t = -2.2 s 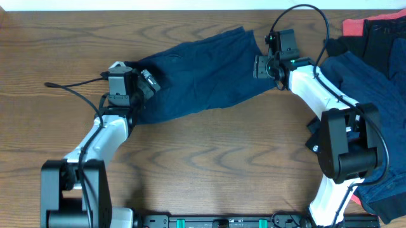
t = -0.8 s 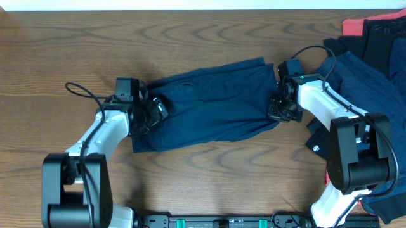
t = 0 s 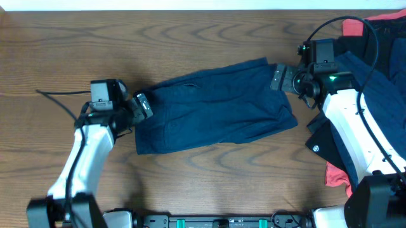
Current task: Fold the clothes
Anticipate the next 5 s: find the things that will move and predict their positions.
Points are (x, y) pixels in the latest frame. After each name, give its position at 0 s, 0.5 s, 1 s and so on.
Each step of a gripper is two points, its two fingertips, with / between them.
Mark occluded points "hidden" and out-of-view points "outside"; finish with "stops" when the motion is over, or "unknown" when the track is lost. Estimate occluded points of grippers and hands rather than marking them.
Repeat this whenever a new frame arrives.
navy blue shorts: (214, 108) (219, 107) (218, 109) (208, 111) (200, 111) (197, 113) (196, 113) (202, 111) (215, 113) (220, 116) (220, 117)
robot's left gripper: (125, 118)/(150, 105) (139, 121)/(159, 109) (152, 130)/(153, 129) (145, 114)/(145, 114) (147, 88)/(147, 87) (148, 90)/(148, 90) (147, 86)/(147, 86) (162, 81)/(162, 80) (205, 90)/(205, 89) (234, 102)/(235, 102) (238, 103)/(241, 102)
robot's right gripper: (274, 76)/(304, 84) (274, 81)/(304, 88) (270, 86)/(271, 86) (216, 115)/(216, 115) (171, 145)/(171, 145) (189, 133)/(190, 133) (242, 121)/(243, 121) (248, 124)/(249, 124) stops

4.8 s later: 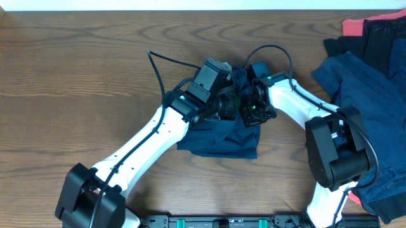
navy blue shorts: (220, 117) (219, 117) (219, 117) (222, 117) (222, 117) (221, 120) (220, 121) (220, 122) (221, 128) (232, 126) (235, 125)
robot's left gripper: (239, 102)/(240, 102) (234, 102)/(245, 101) (217, 94)/(227, 92) (198, 92)/(206, 90) (196, 114)/(203, 113) (193, 133)/(194, 132) (173, 92)/(192, 89) (166, 60)/(184, 56) (172, 102)/(188, 100) (161, 143)/(173, 142) (168, 111)/(195, 105)
robot's right gripper: (249, 124)/(249, 124) (249, 125)/(249, 125) (252, 127)/(253, 126) (282, 83)/(292, 83) (250, 88)/(258, 87) (248, 106)/(256, 105) (251, 85)/(263, 84) (226, 126)/(237, 124) (231, 154)/(245, 150) (240, 112)/(257, 108) (242, 112)/(259, 107)

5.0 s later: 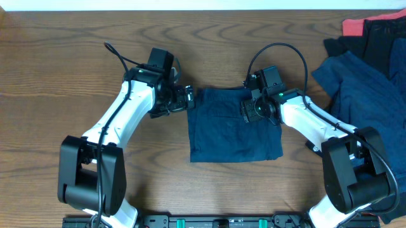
navy blue shorts: (235, 125) (235, 125) (214, 114) (160, 84) (93, 81) (81, 82) (76, 86) stops
robot's left gripper: (168, 111)/(195, 105) (183, 120)/(208, 114) (211, 122)/(212, 122) (134, 89)/(135, 89) (59, 94)/(60, 93) (60, 101)/(60, 101) (49, 121)/(66, 97) (53, 100)/(72, 77) (123, 98)/(153, 93) (101, 103)/(137, 95) (100, 115)/(136, 108)
robot's right gripper: (242, 112)/(259, 107) (242, 113)/(260, 107) (244, 113)/(260, 108) (255, 81)/(275, 76) (259, 95)/(278, 90) (259, 95)/(278, 90) (259, 95)/(278, 90) (251, 91)/(281, 84) (284, 64)/(315, 68) (322, 77)/(358, 87) (323, 106)/(358, 119)

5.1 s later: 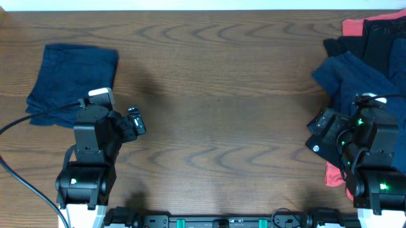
robot's left gripper: (101, 115)/(136, 108) (104, 115)/(138, 108) (107, 116)/(140, 110) (108, 117)/(141, 111) (108, 117)/(141, 111) (108, 117)/(141, 111) (108, 117)/(141, 111) (108, 117)/(141, 111) (109, 117)/(141, 111) (102, 143)/(137, 136) (109, 141)/(142, 137)
robot's right gripper: (322, 109)/(357, 121) (319, 118)/(354, 130) (318, 127)/(352, 139) (307, 160)/(338, 171) (310, 131)/(345, 137) (299, 128)/(335, 123) stops

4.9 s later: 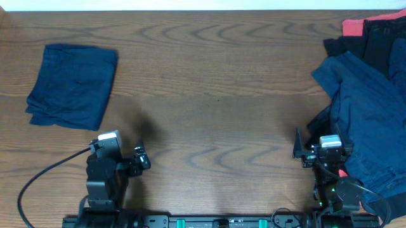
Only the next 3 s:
robot's left gripper: (109, 146)/(141, 140) (106, 126)/(141, 126) (110, 127)/(145, 130) stops

